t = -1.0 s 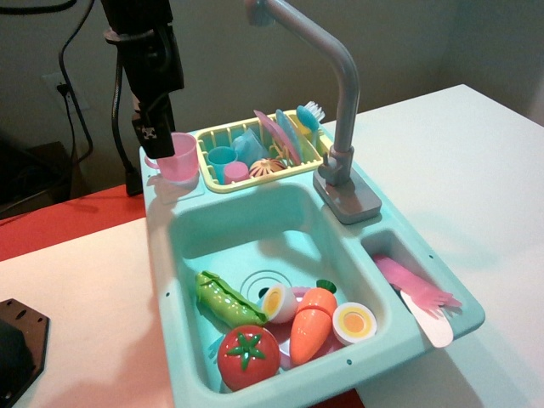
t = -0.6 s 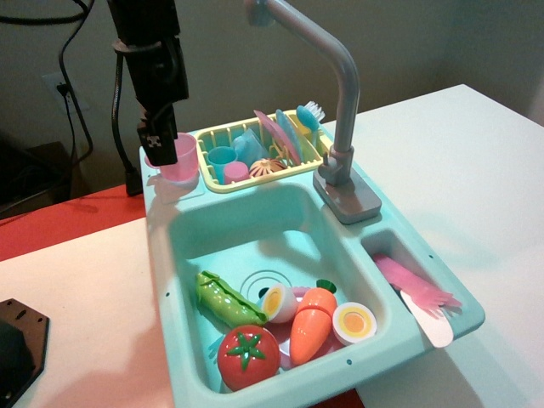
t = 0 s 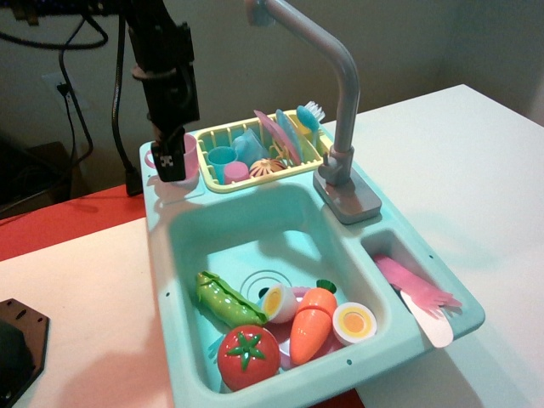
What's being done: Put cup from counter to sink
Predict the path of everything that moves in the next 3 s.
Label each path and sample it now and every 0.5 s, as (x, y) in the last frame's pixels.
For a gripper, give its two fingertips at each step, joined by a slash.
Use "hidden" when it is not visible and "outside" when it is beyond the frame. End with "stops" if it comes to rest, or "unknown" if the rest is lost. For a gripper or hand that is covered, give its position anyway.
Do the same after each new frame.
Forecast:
pink cup with handle: (176, 160) (173, 165) (171, 167) (199, 175) (223, 218) (228, 252) (231, 262)
black robot gripper: (173, 180)/(171, 153) (172, 188)/(171, 162) (173, 185)/(172, 167) (199, 198)/(198, 176) (219, 245)/(219, 221) (226, 272)/(223, 249) (215, 268)/(212, 238)

